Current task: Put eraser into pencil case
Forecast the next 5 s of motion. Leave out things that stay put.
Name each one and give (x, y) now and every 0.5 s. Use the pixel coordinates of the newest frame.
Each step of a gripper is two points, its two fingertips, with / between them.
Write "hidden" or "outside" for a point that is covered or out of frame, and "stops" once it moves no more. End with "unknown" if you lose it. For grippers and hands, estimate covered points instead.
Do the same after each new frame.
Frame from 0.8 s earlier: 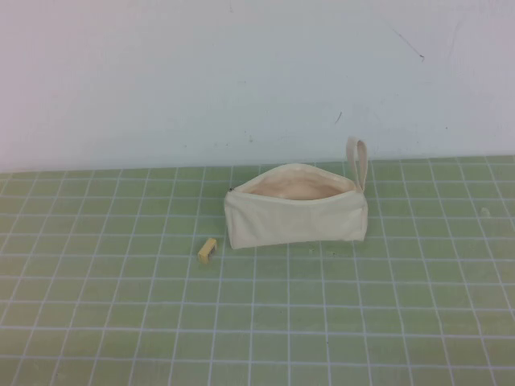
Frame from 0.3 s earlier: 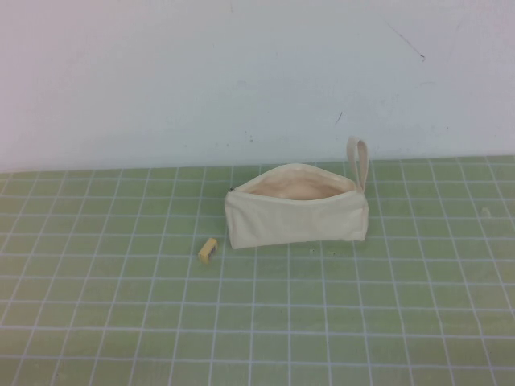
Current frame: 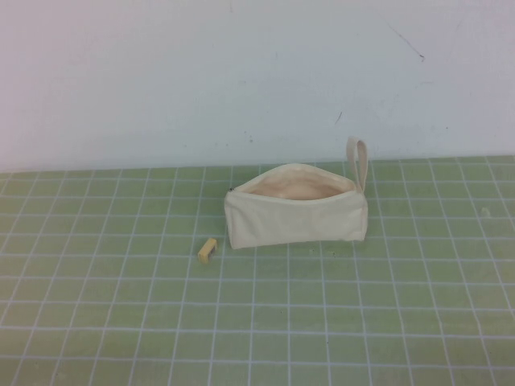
robot's left gripper: outside outside outside outside outside outside outside outside (33, 158)/(33, 158) (174, 208)/(174, 208) (196, 226)/(205, 230)

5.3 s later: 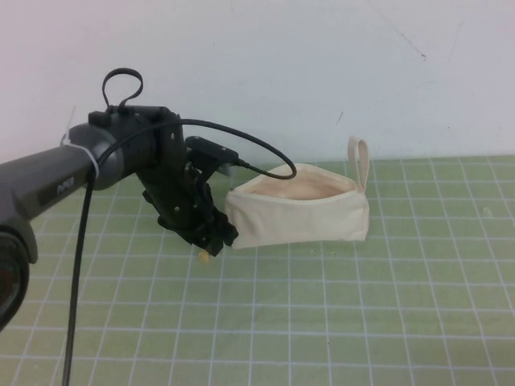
robot's left gripper: (195, 231)/(215, 240) (198, 242)/(204, 244) (171, 162)/(178, 164) (285, 154)/(291, 158) (272, 140)/(304, 158) (228, 45)/(229, 46) outside outside outside outside outside

